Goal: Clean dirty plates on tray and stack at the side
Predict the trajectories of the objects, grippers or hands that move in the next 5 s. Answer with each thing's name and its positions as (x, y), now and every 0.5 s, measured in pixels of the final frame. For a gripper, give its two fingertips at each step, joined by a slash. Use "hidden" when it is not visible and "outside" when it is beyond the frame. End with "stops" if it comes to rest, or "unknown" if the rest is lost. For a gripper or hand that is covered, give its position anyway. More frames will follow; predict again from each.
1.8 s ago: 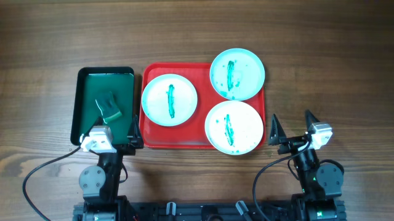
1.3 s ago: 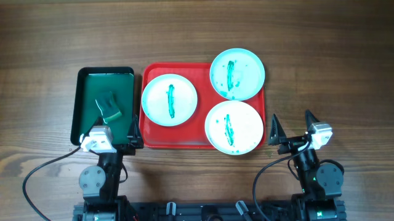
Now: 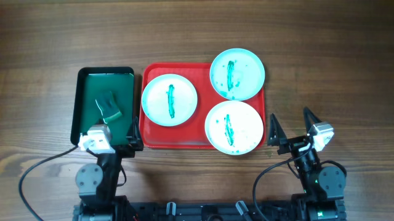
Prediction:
green sponge: (108, 107) (108, 107) (108, 107) (108, 107) (108, 107) (108, 107) (108, 107) (108, 107) (110, 109) (113, 108) (142, 89)
robot's left gripper: (102, 120)/(133, 117) (91, 112)/(124, 105) (94, 93)/(126, 81) (87, 102)/(115, 84) (83, 107)/(110, 89) (84, 106)/(111, 88) (90, 104)/(111, 91) (106, 105)/(113, 102) (107, 109)/(116, 104) (112, 111)/(112, 111) (140, 83)/(140, 83)
robot's right gripper: (272, 114)/(303, 108) (271, 84)/(303, 75) (254, 56)/(282, 54) (214, 63)/(232, 62) (192, 90)/(201, 90) (195, 92)/(199, 92) (195, 94)/(195, 94) (194, 93)/(194, 93) (194, 92)/(194, 93) (193, 93)/(193, 93) (199, 97)/(199, 97)

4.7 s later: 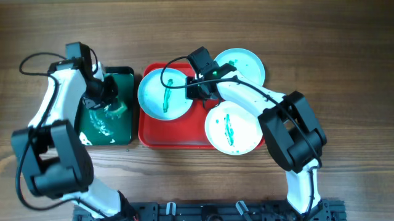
green sponge: (114, 107) (154, 88) (176, 99) (179, 98) (178, 93) (177, 89) (167, 95) (179, 96) (172, 98) (166, 100) (165, 101)
light blue plate: (166, 94) (174, 98) (174, 99) (175, 97) (176, 95) (177, 92) (174, 99) (174, 98) (173, 101) (171, 104) (170, 106)
robot's left gripper: (116, 99)/(116, 99) (158, 81)/(158, 81) (180, 96)/(181, 96) (173, 75)/(173, 75) (179, 107)/(179, 107) (177, 83)/(177, 83) (168, 93)/(168, 93) (183, 90)/(183, 90) (168, 91)/(168, 91) (181, 87)/(181, 87) (163, 108)/(164, 108)
robot's right gripper: (192, 93)/(192, 93) (200, 97)/(200, 97) (200, 97)/(200, 97) (203, 94)/(203, 94) (203, 95)/(203, 95) (203, 94)/(203, 94) (200, 97)/(200, 97) (200, 96)/(201, 96) (198, 98)/(199, 98) stops

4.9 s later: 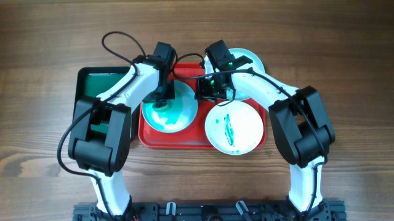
green sponge: (161, 101) (179, 99) (168, 83) (149, 77) (131, 76) (127, 76) (128, 76) (130, 78) (131, 78) (135, 78) (144, 80)
light blue plate: (170, 106) (170, 106) (169, 102) (175, 89) (183, 74) (196, 63) (198, 69) (180, 105) (173, 110) (168, 98) (170, 93)
robot's left gripper: (160, 100)/(160, 100) (187, 103)/(187, 103) (167, 79)/(167, 79) (131, 66)/(132, 66) (124, 69)/(125, 69) (125, 69)/(125, 69) (126, 69)/(126, 69) (127, 71)/(127, 71) (128, 71)/(128, 71) (131, 71)/(131, 71) (168, 82)/(168, 82)
robot's right gripper: (196, 97)/(197, 98) (197, 95)/(197, 95) (193, 95)/(200, 96) (190, 94)/(192, 95) (204, 75)/(204, 75) (212, 63)/(213, 63) (208, 69)/(208, 69) (204, 87)/(205, 87) (192, 93)/(202, 90) (189, 95)/(189, 95) (203, 91)/(203, 91)

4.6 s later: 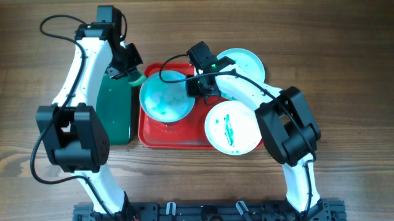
green sponge: (136, 78) (146, 80) (155, 82) (163, 82) (162, 77) (162, 72) (139, 75) (117, 80) (116, 80) (116, 80) (121, 79)
light blue plate: (167, 96) (171, 93) (174, 90) (177, 88) (177, 89) (177, 90) (176, 90) (178, 78) (183, 67) (191, 69) (238, 77)
robot's left gripper: (134, 71)/(134, 71) (169, 89)/(169, 89) (175, 96)/(175, 96) (168, 77)/(168, 77) (180, 81)/(180, 81) (172, 100)/(172, 100) (131, 68)/(131, 68) (114, 76)/(114, 76) (113, 75)/(114, 75) (113, 75)/(114, 75) (120, 75)/(120, 75)
robot's right gripper: (194, 92)/(194, 92) (203, 91)/(203, 91) (203, 90)/(203, 90) (203, 90)/(203, 90) (203, 90)/(203, 90) (203, 90)/(204, 90) (200, 89)/(200, 89) (206, 66)/(206, 66) (206, 61)/(206, 61) (194, 81)/(194, 81) (280, 64)/(280, 64)

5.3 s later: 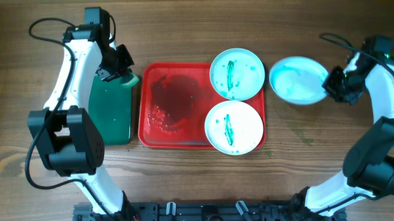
green sponge: (129, 79) (137, 78) (145, 78) (148, 78) (148, 78) (148, 77) (153, 79) (169, 98) (185, 106) (163, 103) (180, 114)
light blue plate: (299, 80) (299, 87) (300, 93) stops
white plate: (234, 128) (234, 128) (234, 128) (231, 127) (214, 123) (182, 105) (179, 104) (175, 98) (176, 97) (174, 101) (175, 103)
robot's left gripper: (126, 72)/(126, 72) (130, 72)/(130, 72) (147, 72)/(147, 71) (147, 71)/(147, 71) (147, 71)/(147, 71) (147, 70)/(147, 70) (152, 72)/(152, 72) (169, 92)/(169, 92) (190, 102)/(190, 102) (161, 100)/(161, 100) (185, 110)/(185, 110)
robot's right gripper: (327, 94)/(327, 94) (315, 101)/(321, 105) (261, 122)/(269, 124) (256, 127)/(263, 129) (243, 132)/(243, 132) (209, 108)/(209, 108) (201, 99)/(205, 100) (202, 100)/(202, 100) stops

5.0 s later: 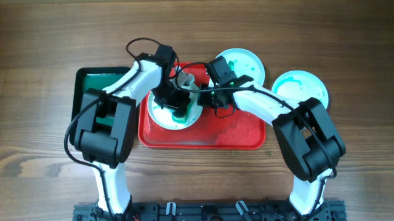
green sponge: (180, 114) (161, 100) (178, 94) (183, 90) (172, 91) (160, 91) (154, 88) (150, 83) (147, 78) stops
white plate: (175, 103) (174, 98) (174, 97) (174, 97) (174, 98) (173, 99) (178, 97) (189, 94) (199, 90) (269, 82) (295, 91)
robot's left gripper: (185, 110)/(185, 110) (157, 95)/(157, 95) (189, 95)/(189, 95) (165, 85)/(165, 85) (182, 109)/(182, 109) (170, 87)/(170, 87) (139, 73)/(139, 73) (142, 68)/(142, 68) stops
robot's right gripper: (201, 100)/(201, 100) (200, 99)/(200, 99) (201, 99)/(201, 99) (201, 98)/(201, 99) (200, 100)/(200, 100) (200, 100)/(200, 100) (213, 93)/(213, 93) (232, 76)/(232, 76) (228, 66)/(228, 66) (287, 83)/(287, 83) (322, 108)/(326, 111)

